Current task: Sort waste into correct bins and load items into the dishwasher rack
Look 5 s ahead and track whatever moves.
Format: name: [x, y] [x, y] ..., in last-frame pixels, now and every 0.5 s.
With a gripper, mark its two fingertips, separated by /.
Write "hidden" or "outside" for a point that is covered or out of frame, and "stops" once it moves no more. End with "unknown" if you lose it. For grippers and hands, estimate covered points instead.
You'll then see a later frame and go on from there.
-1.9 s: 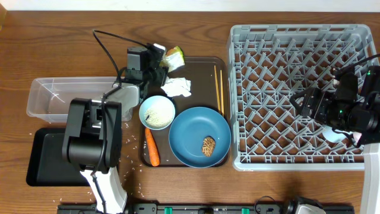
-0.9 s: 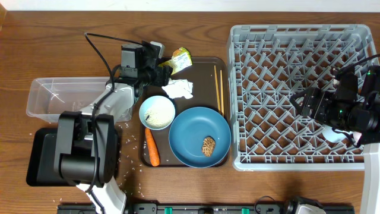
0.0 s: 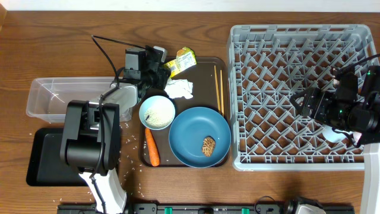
yellow foil wrapper: [181, 62] [188, 62] [190, 61] [188, 61] [187, 60] [190, 61] [194, 61] [193, 62] [172, 69] stops
robot's left gripper: [163, 70]/[170, 72] [172, 71]/[172, 72] [173, 73]/[174, 73] [164, 64]/[176, 69] [166, 66]/[178, 70] [174, 66]/[178, 67] [179, 67]/[181, 68] [181, 71]/[182, 71] [160, 61]/[161, 61] [132, 60]/[148, 62] [157, 71]/[174, 75]

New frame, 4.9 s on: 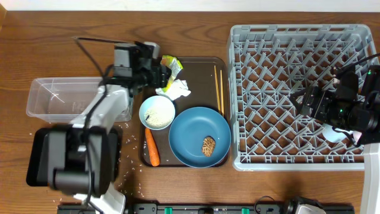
yellow foil wrapper: [171, 71] [170, 69] [156, 62] [135, 77] [115, 91] [102, 100] [100, 102] [99, 103] [99, 103] [99, 103] hidden
crumpled white napkin: [173, 89] [173, 89] [173, 89] [173, 89] [173, 89] [173, 89] hidden hidden hidden hidden [112, 103]
robot's left gripper: [155, 69]/[172, 72] [168, 80]/[169, 80] [154, 80]/[155, 80] [110, 101]/[110, 101] [104, 94]/[109, 85] [136, 76]/[156, 74] [172, 81]/[188, 91] [180, 91]/[185, 95] [175, 73]/[176, 74] [110, 81]/[112, 81] [102, 94]/[128, 89]

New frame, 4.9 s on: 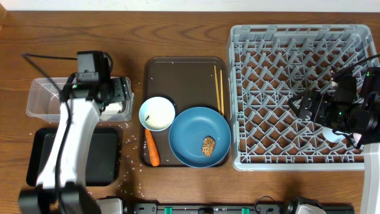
orange carrot: [152, 147] [152, 147] [152, 147] [152, 147] [152, 147] [136, 144] [111, 153] [90, 161] [85, 168] [82, 171] [81, 171]
robot's left gripper: [101, 92]/[124, 88] [116, 112]/[141, 113] [133, 156]/[151, 148] [149, 155]/[166, 149] [153, 156]/[160, 154] [138, 147]/[145, 144] [99, 158]/[103, 152] [91, 172]/[103, 146] [131, 136]/[152, 128] [162, 144]/[184, 144] [172, 138]/[179, 138]
robot's right gripper: [290, 101]/[316, 110] [285, 100]/[310, 106] stops

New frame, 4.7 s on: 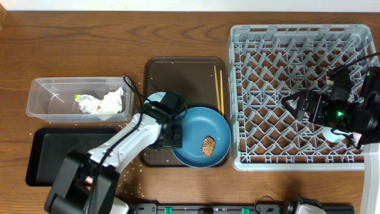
blue plate: [199, 137] [198, 138] [197, 139] [176, 139] [107, 141] [63, 141] [49, 144] [51, 145] [78, 131] [151, 109] [187, 103]
brown mushroom: [208, 146] [206, 147] [205, 149] [191, 150] [123, 145] hidden hidden [100, 145] hidden hidden hidden
robot's left gripper: [166, 144]/[181, 143] [173, 139]/[177, 139] [174, 143]/[175, 143] [140, 140]/[141, 140] [66, 157]/[66, 157] [32, 164]/[33, 164] [31, 148]/[31, 147] [28, 156]/[29, 156] [45, 152]/[46, 152] [123, 110]/[124, 110] [156, 101]/[157, 101]
robot's right gripper: [283, 100]/[308, 106] [283, 100]/[308, 106] [283, 100]/[308, 106] [283, 100]/[308, 106] [283, 101]/[309, 106] [283, 99]/[310, 103] [283, 99]/[310, 103] [283, 99]/[310, 103] [274, 97]/[292, 97] [223, 108]/[236, 93] [217, 96]/[226, 90]

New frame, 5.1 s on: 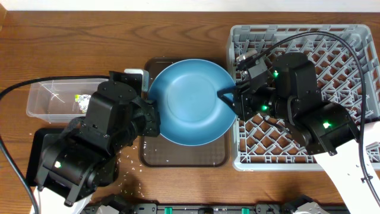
blue plate: [192, 102] [207, 97] [278, 72] [319, 59] [347, 51] [347, 56] [334, 62] [315, 68] [295, 75] [291, 76] [291, 76]
robot's left gripper: [157, 101]/[158, 101] [151, 98]/[172, 100] [145, 98]/[179, 102] [143, 103]/[178, 106] [143, 103]/[178, 106] [143, 104]/[178, 108] [142, 108]/[176, 111] [141, 108]/[176, 112] [141, 109]/[176, 112] [139, 111]/[174, 113] [125, 127]/[144, 123]
robot's right gripper: [220, 93]/[225, 90] [233, 85]/[233, 85] [315, 76]/[315, 76] [371, 66]/[371, 66] [367, 47]/[367, 47] [361, 51]/[361, 51] [336, 54]/[352, 48] [300, 58]/[323, 43] [251, 83]/[279, 70] [237, 92]/[268, 86] [219, 94]/[236, 93]

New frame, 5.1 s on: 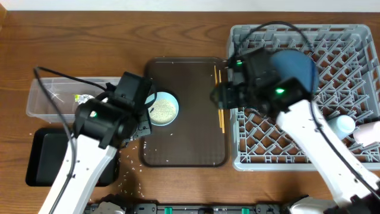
small light blue bowl: [161, 109] [161, 109] [161, 109] [162, 109] [162, 112] [146, 121] [108, 137] [92, 138] [77, 138] [67, 139] [66, 139]
white rice: [162, 111] [162, 111] [162, 111] hidden [163, 114] [147, 124] [110, 141] [102, 148] [94, 155] [89, 159] [89, 159]
robot's left gripper: [121, 128]/[146, 123] [127, 123]/[154, 117] [167, 111]/[185, 112] [179, 115]/[188, 116] [181, 117]/[182, 117] [171, 119]/[172, 119] [116, 125]/[116, 124] [82, 131]/[82, 131] [71, 130]/[71, 129] [64, 132]/[64, 132] [65, 133]/[65, 132]
robot's right gripper: [210, 96]/[228, 94] [206, 96]/[226, 94] [248, 86]/[273, 89] [249, 92]/[275, 96] stops

